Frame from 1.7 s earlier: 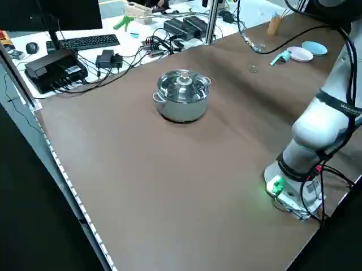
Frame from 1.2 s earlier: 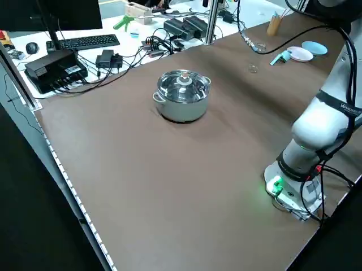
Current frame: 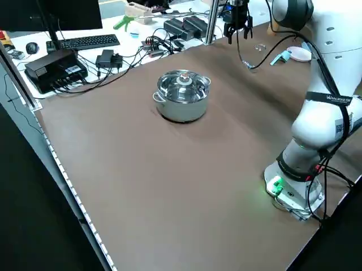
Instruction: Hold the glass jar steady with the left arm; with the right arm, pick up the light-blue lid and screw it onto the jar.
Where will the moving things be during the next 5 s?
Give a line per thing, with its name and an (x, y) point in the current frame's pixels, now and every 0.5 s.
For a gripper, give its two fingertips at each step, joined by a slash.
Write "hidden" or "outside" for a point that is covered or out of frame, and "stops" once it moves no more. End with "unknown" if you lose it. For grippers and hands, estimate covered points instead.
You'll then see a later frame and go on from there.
left gripper: (230, 43)/(251, 38) (232, 44)/(251, 45) (235, 45)/(250, 51) (238, 46)/(251, 57) (243, 49)/(257, 61) (249, 52)/(262, 64) (253, 53)/(265, 65) (254, 54)/(264, 65) (256, 55)/(263, 64) stops
right gripper: outside outside outside (293, 29)/(308, 35) (287, 36)/(302, 43) (281, 43)/(296, 50) (279, 49)/(293, 56) (279, 51)/(291, 57) (281, 52)/(290, 58) (282, 53)/(289, 59) (283, 46)/(290, 51)

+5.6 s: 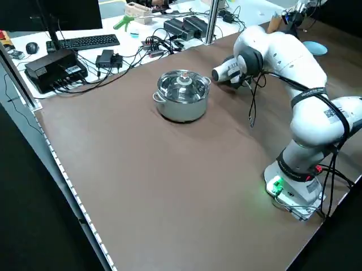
light-blue lid: hidden (295, 20) (293, 16) (290, 11) (282, 20) (273, 30) (266, 37) hidden hidden hidden hidden
right gripper: (284, 37)/(291, 42) (294, 19)/(300, 22) (293, 12)/(301, 14) (290, 7)/(300, 10) (281, 15)/(291, 18) (271, 25)/(282, 28) (264, 32)/(274, 36) (263, 35)/(273, 39) (262, 38)/(271, 41) stops

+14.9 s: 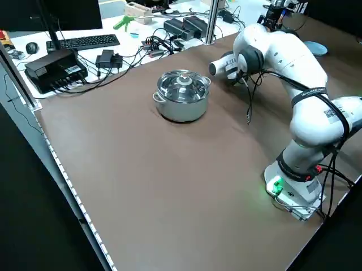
right gripper: (256, 36)/(268, 41) (254, 34)/(269, 40) (253, 33)/(270, 39) (253, 33)/(270, 38) (258, 25)/(275, 29) (263, 17)/(280, 20) outside outside outside outside outside

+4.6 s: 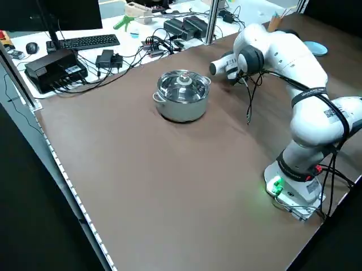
left gripper: (253, 53)/(258, 60) (253, 53)/(258, 60) (252, 52)/(259, 61) (250, 50)/(260, 62) (248, 49)/(260, 62) (246, 48)/(259, 62) (242, 47)/(255, 60) (239, 45)/(253, 57) (236, 42)/(250, 53) (232, 40)/(248, 48) (226, 40)/(244, 40)

